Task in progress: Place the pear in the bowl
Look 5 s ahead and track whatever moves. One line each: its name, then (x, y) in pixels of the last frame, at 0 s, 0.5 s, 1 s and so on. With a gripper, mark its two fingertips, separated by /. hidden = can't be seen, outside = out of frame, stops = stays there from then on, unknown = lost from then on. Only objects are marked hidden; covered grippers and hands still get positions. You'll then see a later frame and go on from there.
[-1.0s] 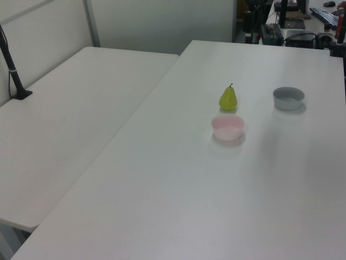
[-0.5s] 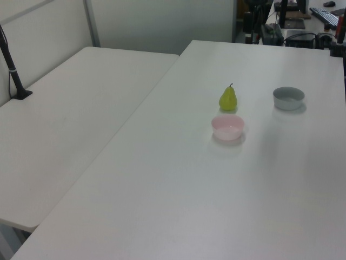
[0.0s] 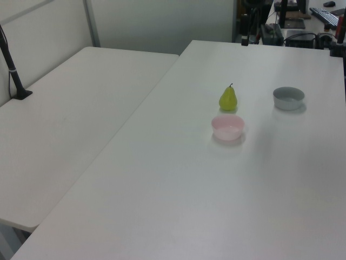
green pear: (228, 100) (228, 100) (228, 100) (228, 100) (228, 100) (229, 86) (234, 67) (231, 91) (226, 112) (226, 121) (225, 123)
gripper: (253, 35)/(245, 46) (251, 49)/(245, 60) (242, 74)/(237, 85) (233, 90)/(228, 101) (231, 96)/(226, 107) (231, 85)/(226, 95) (239, 61)/(235, 71) (231, 88)/(228, 100) (227, 108)/(224, 120) (227, 117)/(224, 129) (228, 116)/(224, 131)

